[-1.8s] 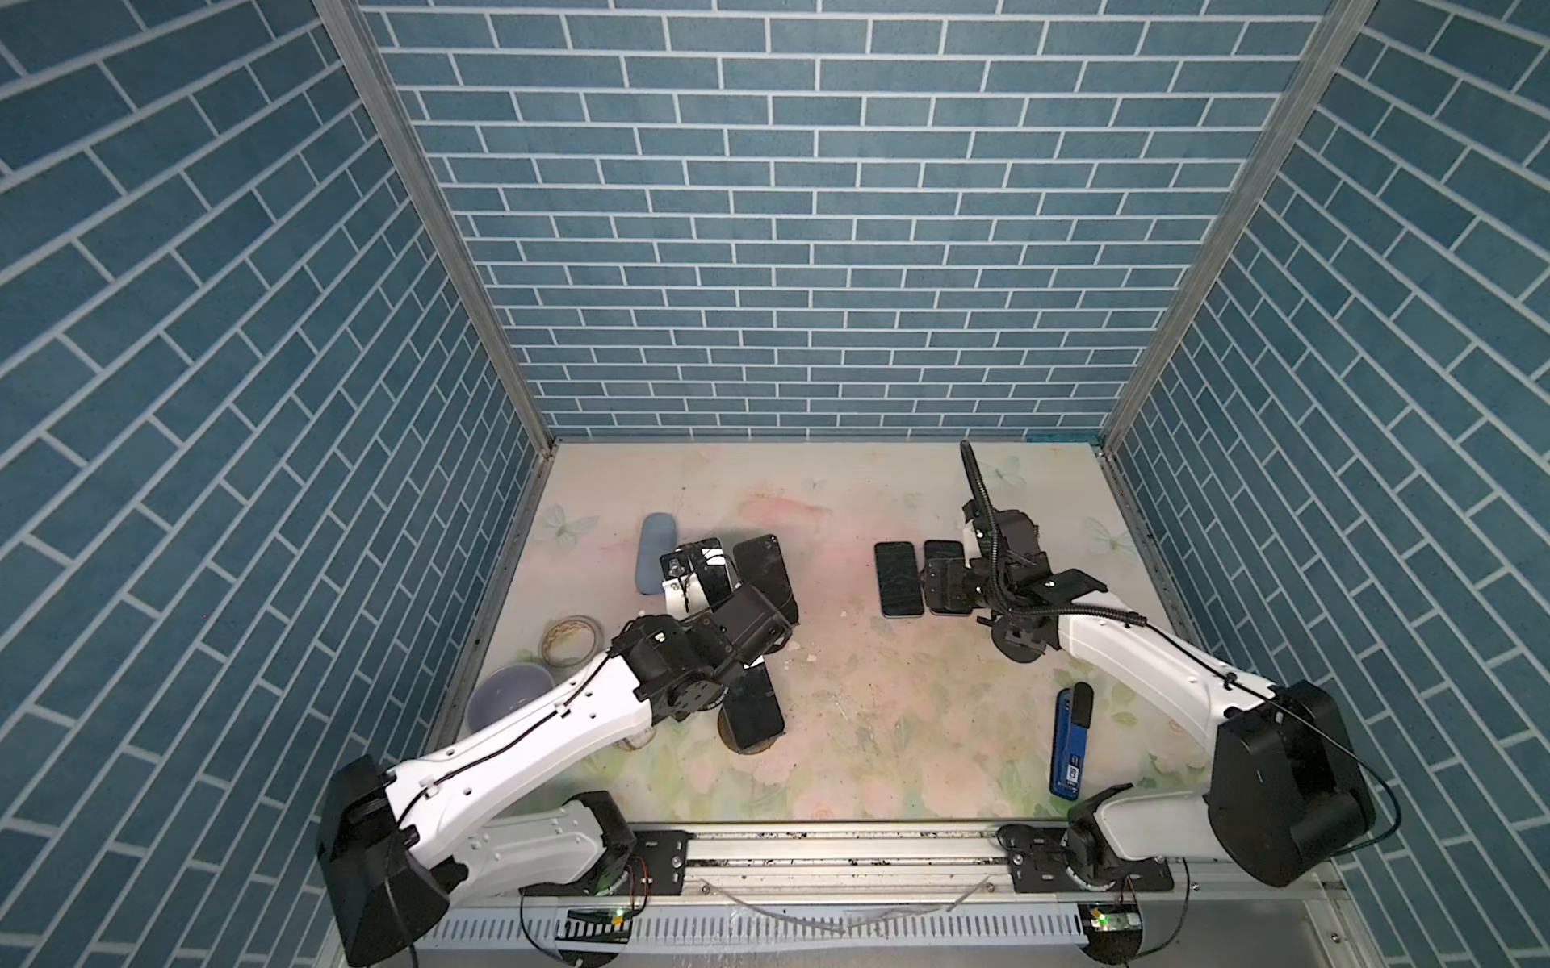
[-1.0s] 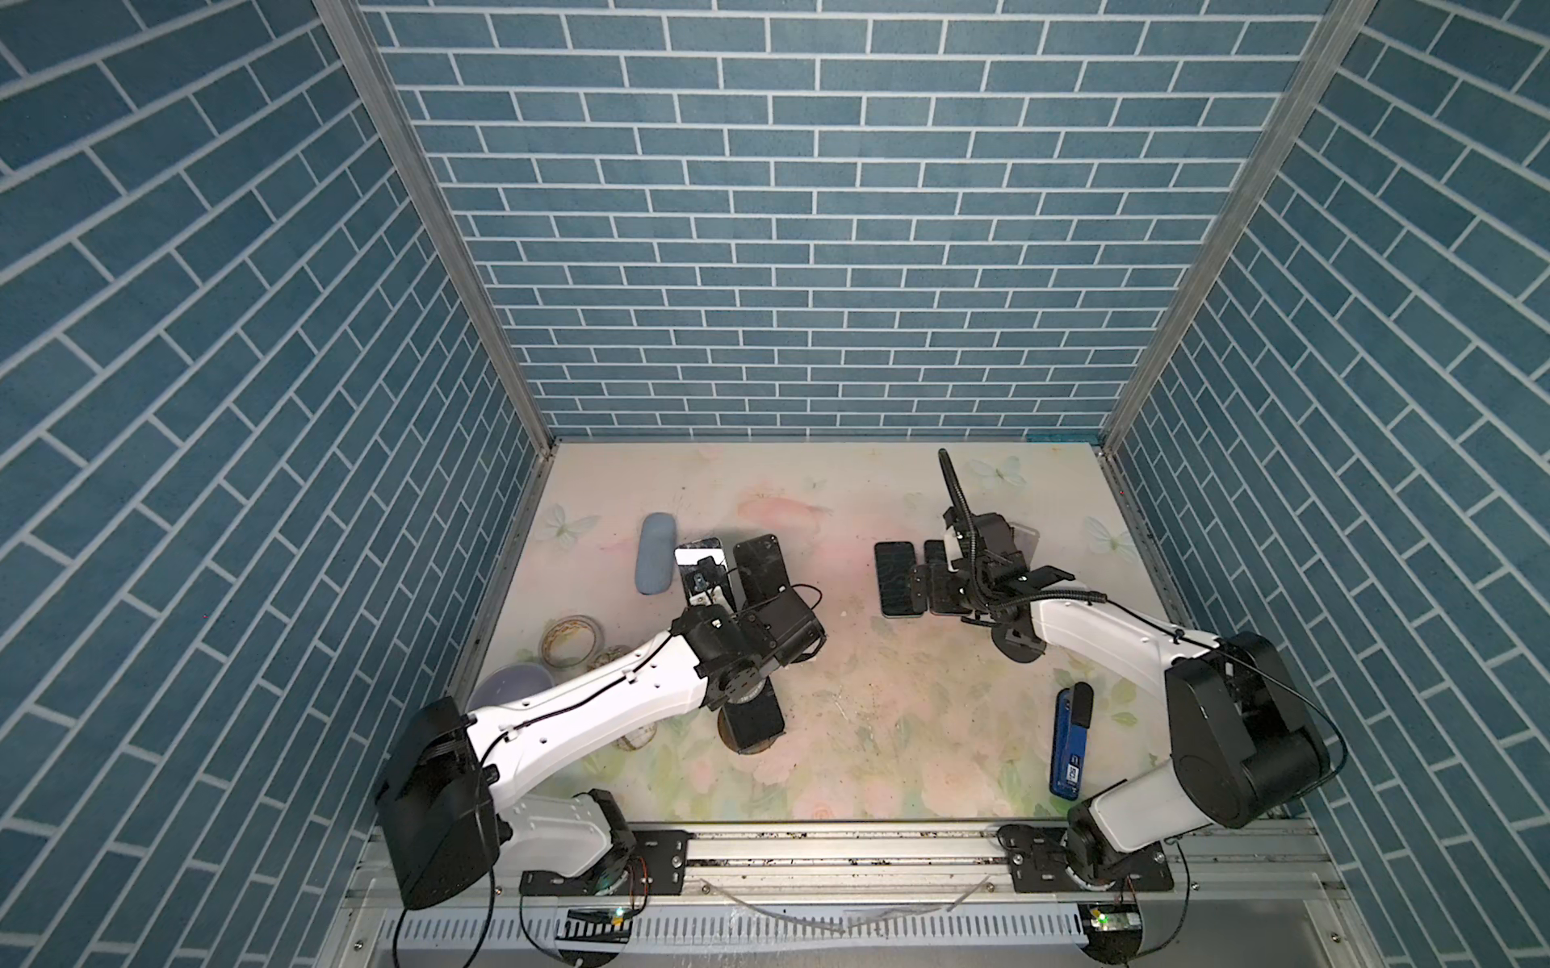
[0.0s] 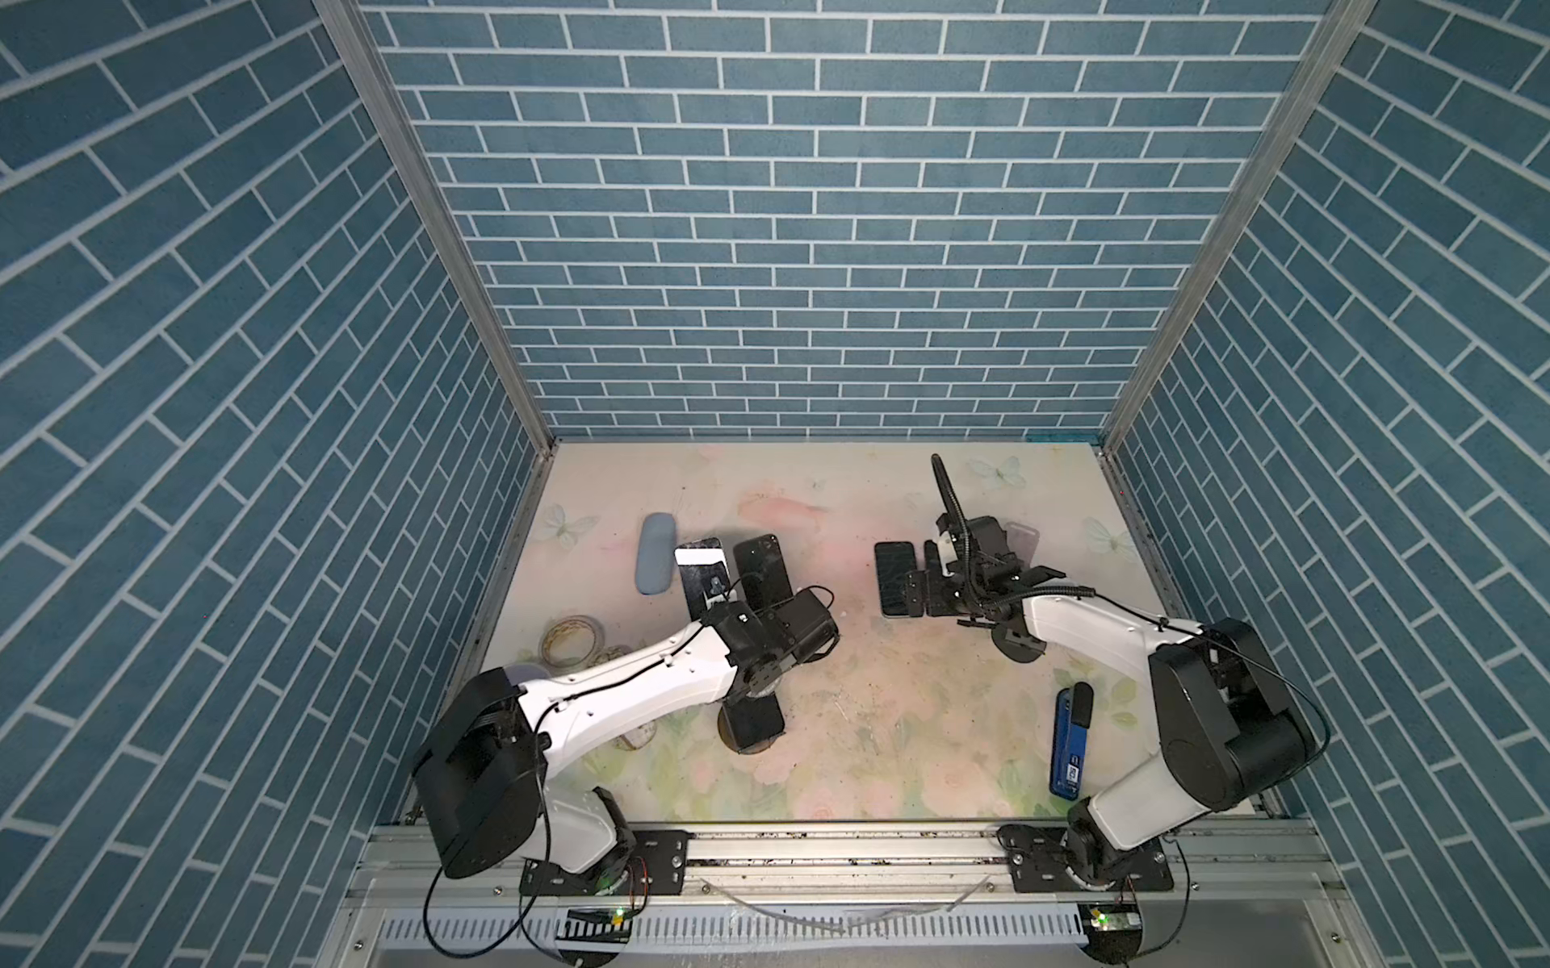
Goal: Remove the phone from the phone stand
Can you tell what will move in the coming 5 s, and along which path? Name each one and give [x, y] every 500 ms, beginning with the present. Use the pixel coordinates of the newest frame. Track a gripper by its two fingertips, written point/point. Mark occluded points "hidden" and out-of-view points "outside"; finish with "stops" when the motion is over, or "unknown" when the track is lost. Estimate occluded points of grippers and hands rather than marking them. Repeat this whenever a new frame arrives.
black smartphone: [751, 702] [768, 680] [785, 658] [802, 636] [836, 630] [848, 607] [850, 601] [849, 599] stops
robot's left gripper: [711, 668]/[764, 645] [713, 670]/[759, 650] [718, 630]/[768, 618] [780, 589]/[830, 595] [820, 585]/[867, 596] [830, 569]/[875, 576] [830, 573]/[873, 577] [828, 570]/[869, 570] stops
robot's right gripper: [901, 593]/[951, 589] [901, 593]/[950, 590] [901, 593]/[950, 590] [907, 585]/[959, 582] [947, 557]/[1007, 556] [976, 556]/[1041, 559] stops

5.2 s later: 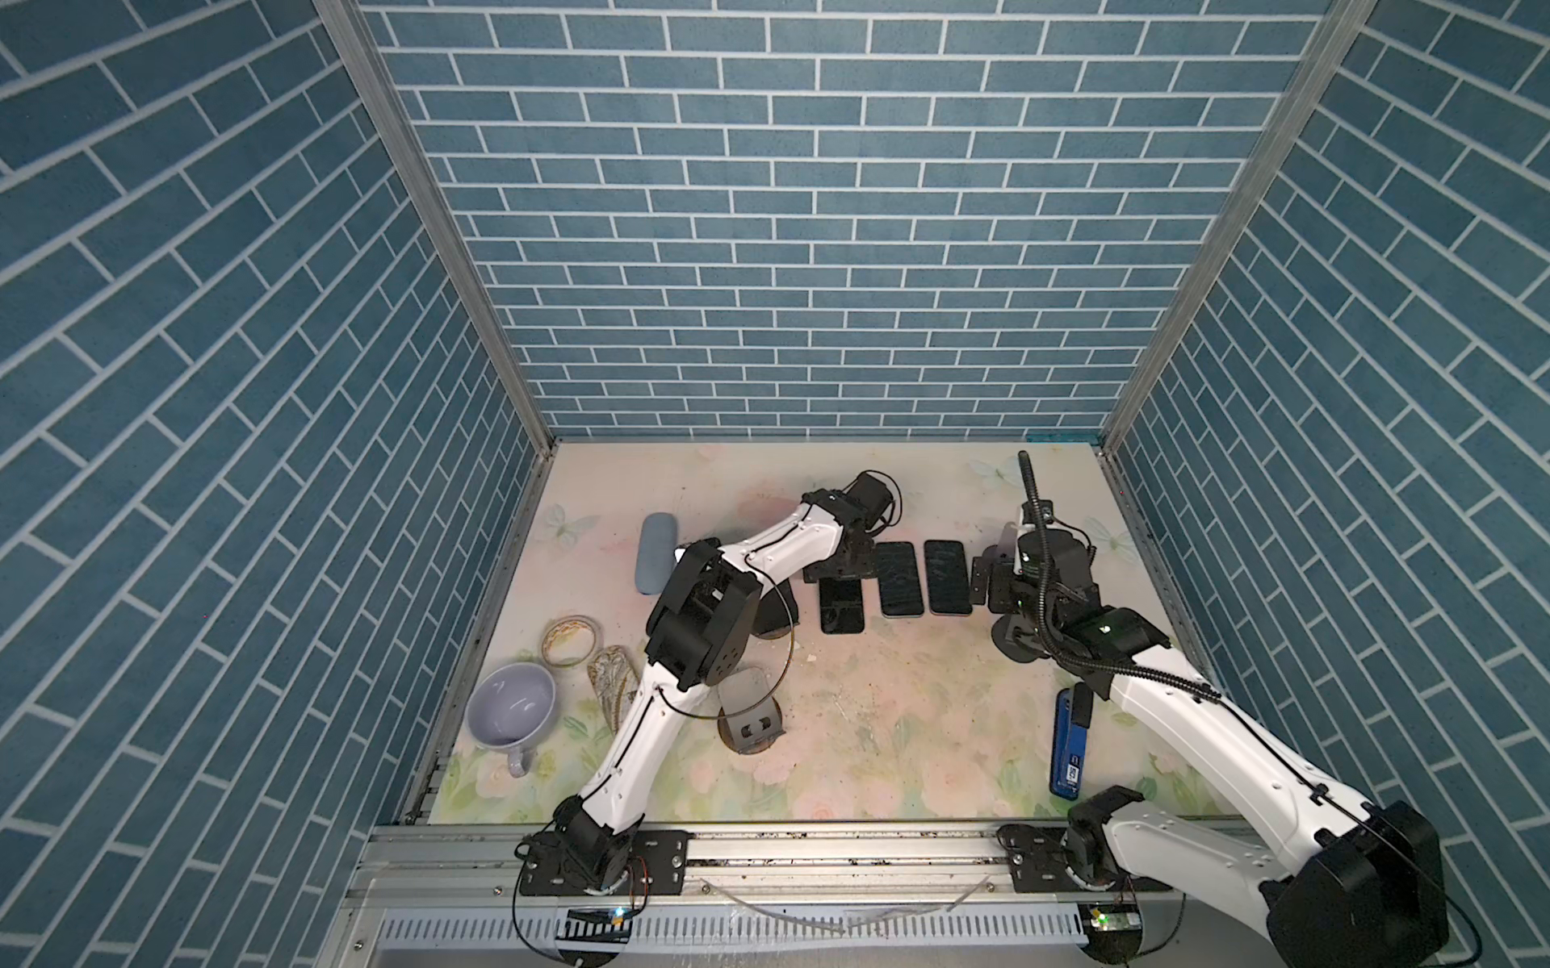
robot's left gripper: [818, 572]/[859, 569] [817, 572]/[861, 568] [808, 573]/[854, 570] [815, 547]/[864, 548] [786, 534]/[842, 538] [708, 558]/[774, 557] [636, 593]/[704, 576] [599, 626]/[664, 596] [584, 641]/[649, 609] [565, 654]/[633, 621] [565, 655]/[633, 622]
robot's right gripper: [976, 562]/[1041, 565] [976, 562]/[1041, 564] [976, 562]/[1040, 564] [972, 570]/[1036, 571] [950, 580]/[1010, 578] [892, 591]/[947, 581] [826, 629]/[877, 605] [756, 662]/[803, 625] [716, 703]/[761, 660] [710, 706]/[760, 669] [722, 705]/[768, 674]

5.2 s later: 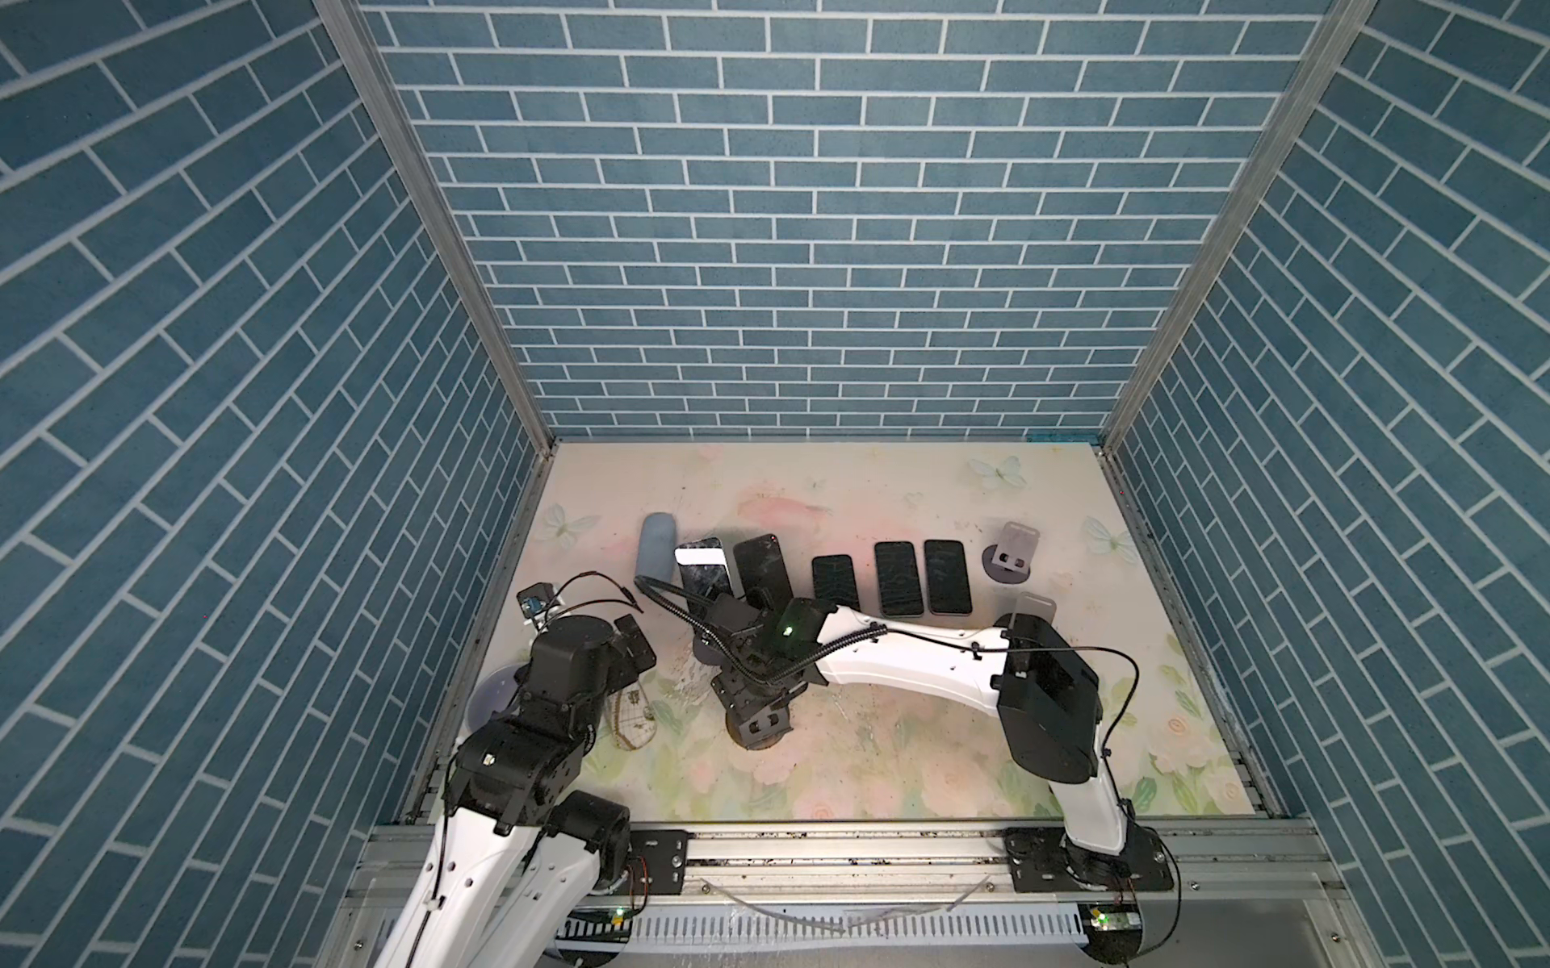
grey phone stand with round wooden base: [756, 709] [763, 709] [823, 688] [897, 681] [965, 682] [995, 694] [1016, 702] stops
robot's left gripper: [565, 654]/[633, 621] [570, 653]/[638, 622] [594, 647]/[661, 624] [634, 614]/[699, 599] [670, 580]/[735, 573] [679, 565]/[744, 559] [691, 556]/[756, 552] [694, 550]/[758, 546] [683, 544]/[749, 540] [656, 560]/[724, 554] [626, 587]/[693, 574]
robot's right gripper: [727, 704]/[768, 677] [734, 702]/[772, 677] [797, 681]/[836, 662] [865, 648]/[906, 638] [950, 667]/[994, 669] [996, 673]/[1040, 687] [1002, 669]/[1055, 689] [992, 647]/[1056, 667] [957, 591]/[1016, 607] [863, 579]/[920, 577] [808, 573]/[862, 562]

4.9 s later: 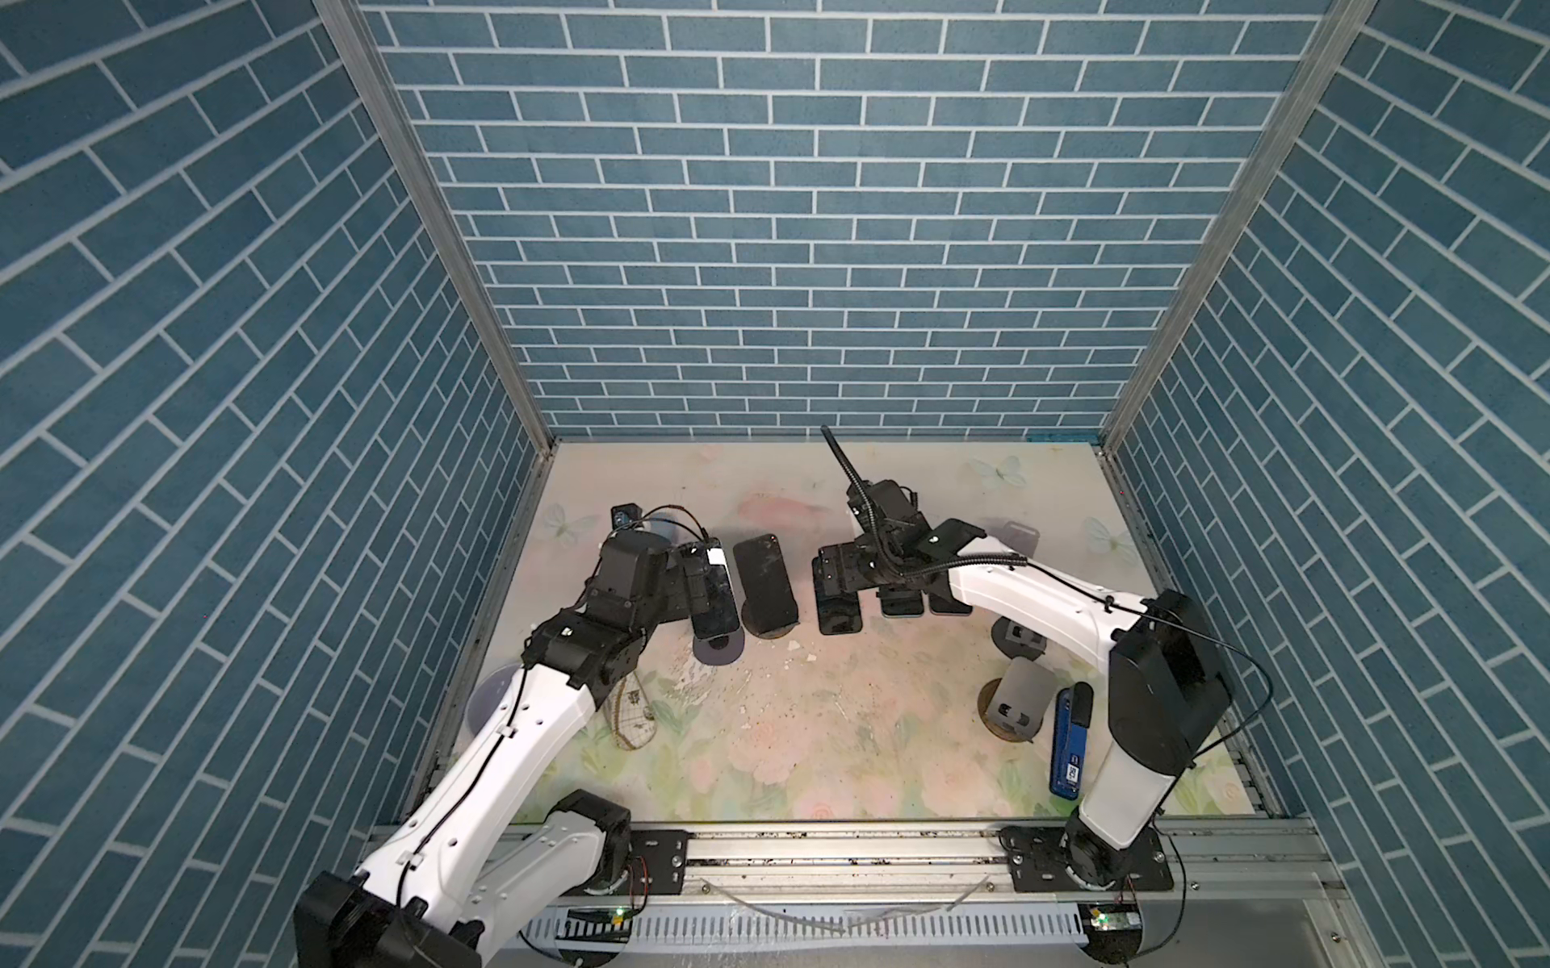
large black smartphone: [765, 583] [765, 583] [765, 583] [765, 583] [765, 583] [766, 582] [767, 576] [803, 567] [861, 580] [893, 635] [919, 681]
robot's left gripper: [629, 581]/[696, 569] [615, 595]/[682, 580] [619, 601]/[684, 584] [622, 603]/[686, 585] [623, 605]/[687, 587] [624, 602]/[688, 584] [626, 600]/[690, 583] [633, 599]/[696, 582] [665, 587]/[724, 574] [703, 589]/[764, 585] [720, 594]/[785, 599]
robot's right gripper: [817, 572]/[872, 562] [760, 577]/[811, 553] [748, 580]/[799, 554] [736, 588]/[787, 561] [739, 590]/[787, 567] [742, 588]/[780, 571] [744, 585]/[783, 568] [771, 564]/[811, 550] [838, 581]/[879, 571] [866, 637]/[908, 629] [895, 687]/[938, 682]

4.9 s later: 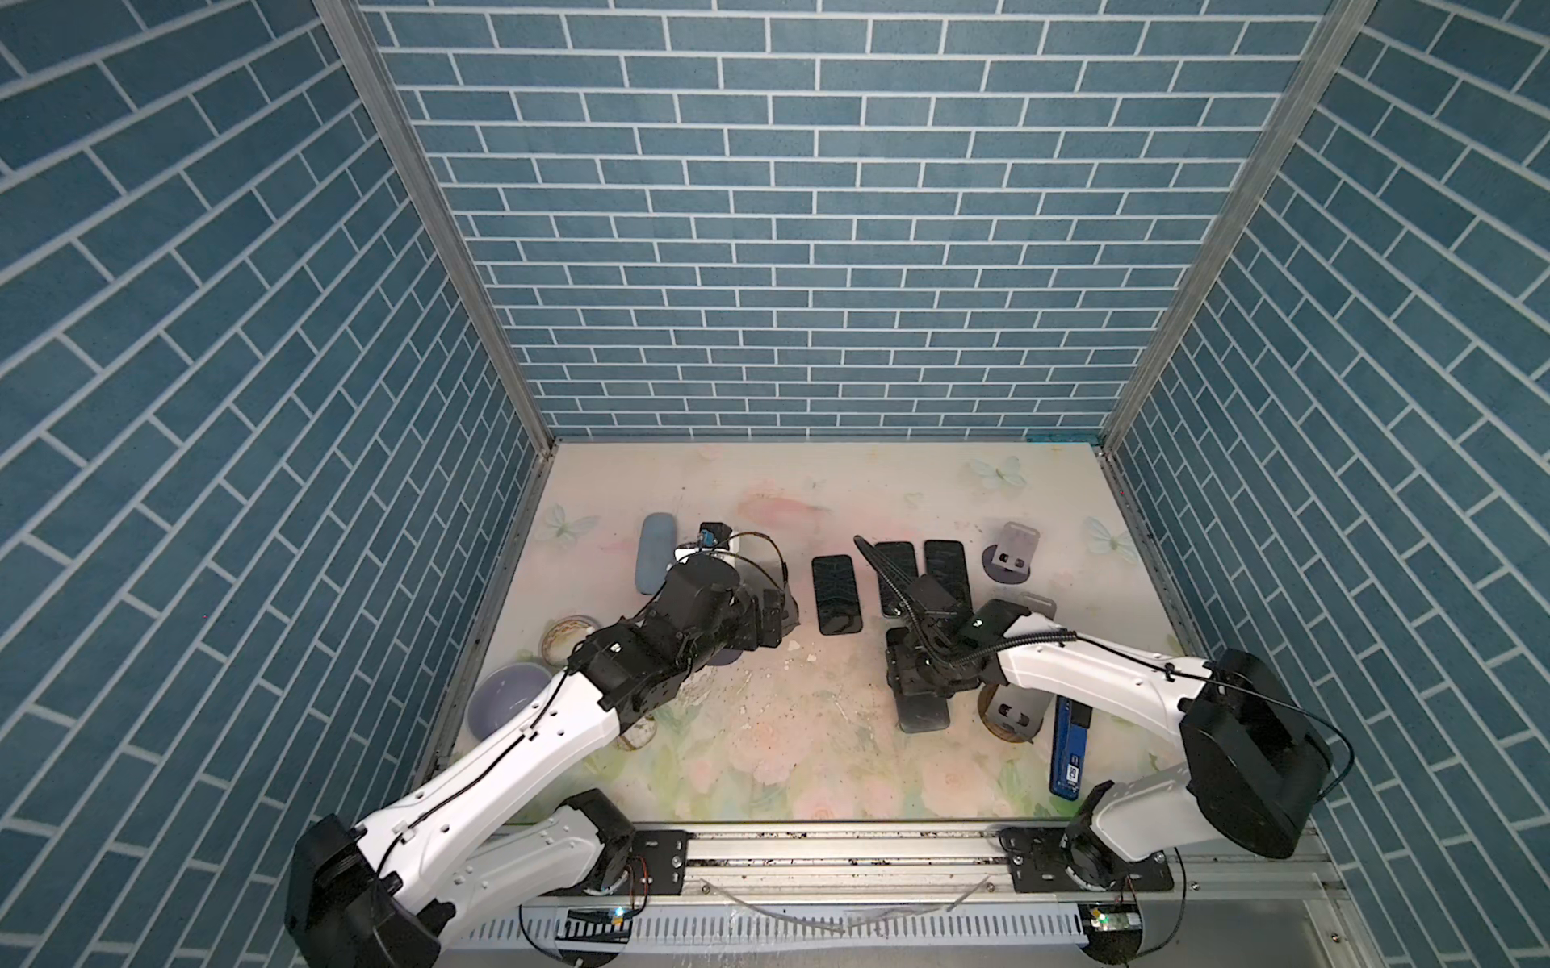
robot's left gripper: [719, 593]/[783, 598] [717, 593]/[782, 598] [705, 595]/[771, 598] [702, 590]/[768, 592] [696, 590]/[763, 590] [692, 591]/[759, 592] [664, 593]/[731, 582] [657, 596]/[725, 585] [652, 581]/[721, 573] [661, 583]/[726, 574] [667, 578]/[729, 566]
robot's right gripper: [890, 680]/[933, 674] [898, 688]/[941, 685] [904, 691]/[947, 688] [901, 690]/[945, 687] [900, 690]/[947, 687] [899, 689]/[950, 685] [892, 653]/[951, 643] [886, 625]/[945, 614] [890, 611]/[950, 601] [909, 614]/[969, 607] [909, 610]/[968, 605]

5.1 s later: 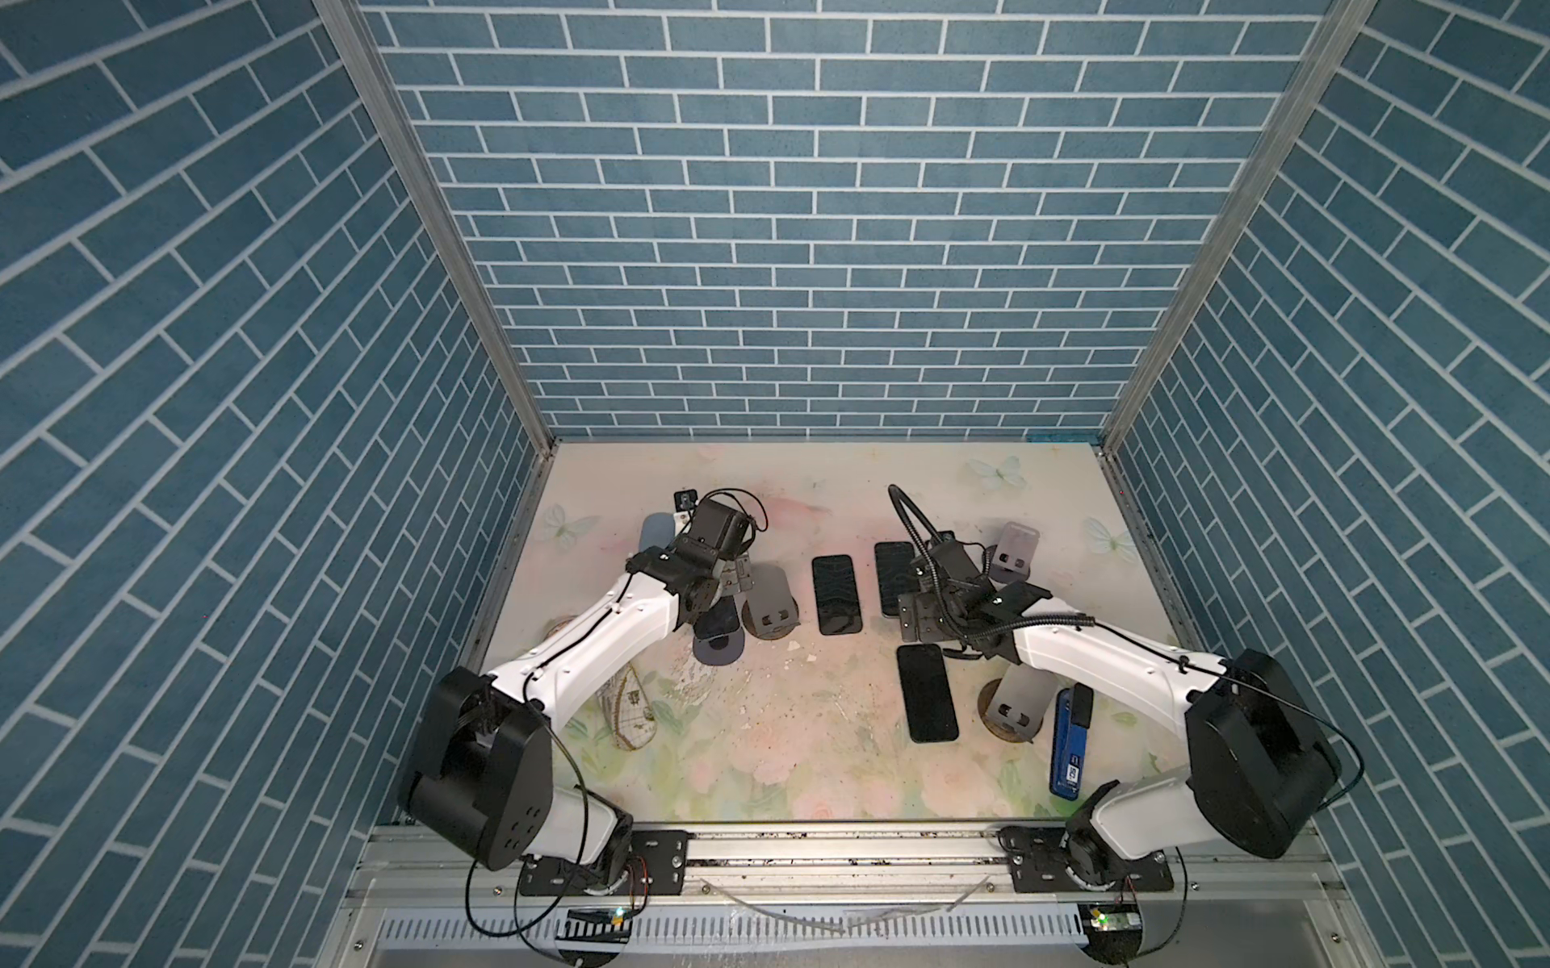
glossy black smartphone: [707, 590] [707, 590] [707, 593] [704, 591] [730, 607] [773, 630] [819, 646] [844, 665] [846, 689] [834, 707] [825, 713]
robot's left gripper: [669, 574]/[731, 563] [676, 572]/[729, 563] [681, 571]/[726, 563] [670, 563]/[718, 553] [702, 578]/[751, 574] [750, 596]/[798, 598] [805, 607]/[852, 614] [833, 634]/[878, 641] [829, 658]/[875, 664] [818, 678]/[863, 684] [807, 683]/[851, 693]
robot's right gripper: [908, 613]/[967, 607] [906, 617]/[964, 612] [904, 623]/[962, 617] [902, 625]/[960, 619] [898, 626]/[955, 620] [916, 607]/[975, 601] [944, 586]/[1006, 585] [952, 591]/[1015, 592] stops

